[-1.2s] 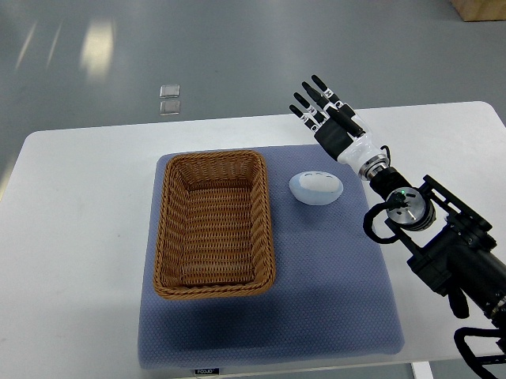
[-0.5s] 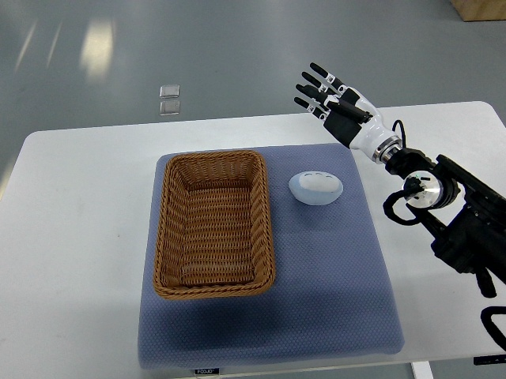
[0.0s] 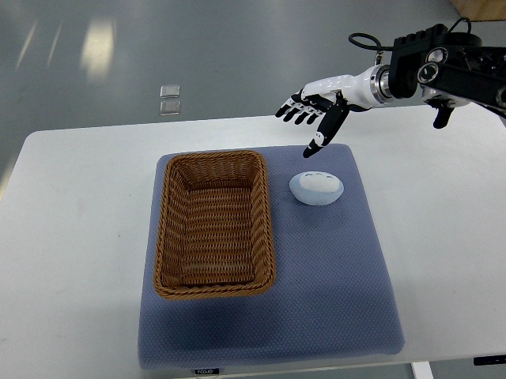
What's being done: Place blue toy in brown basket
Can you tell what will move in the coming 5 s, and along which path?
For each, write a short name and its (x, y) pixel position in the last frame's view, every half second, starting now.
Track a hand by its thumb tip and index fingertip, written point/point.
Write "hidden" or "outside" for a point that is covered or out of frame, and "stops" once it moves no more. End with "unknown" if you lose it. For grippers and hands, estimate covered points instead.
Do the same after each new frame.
light blue plush toy: (316, 188) (316, 188) (316, 188) (316, 171) (316, 150) (228, 142) (209, 172) (225, 194) (229, 206) (219, 207) (200, 209)
black and white robot hand: (306, 155)/(277, 115) (318, 181)/(289, 145) (327, 200)/(300, 164) (324, 184)/(304, 150) (318, 161)/(307, 129) (235, 153)/(220, 116) (212, 183)/(198, 150) (226, 205)/(214, 173) (231, 218)/(217, 187) (224, 218)/(205, 186) (203, 206)/(181, 180)

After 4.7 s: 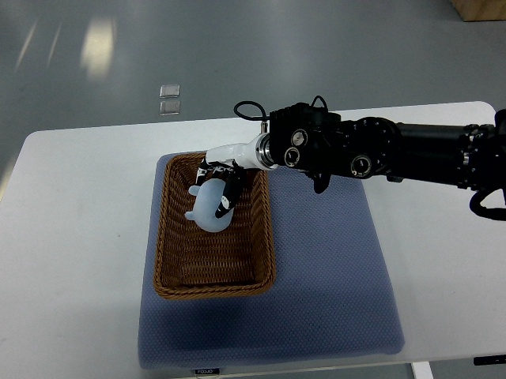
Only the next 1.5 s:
light blue plush toy: (212, 205) (196, 210) stops
black and white robot hand: (218, 215)/(198, 182) (192, 196)/(170, 172) (200, 146)/(176, 118) (320, 54)/(282, 24)

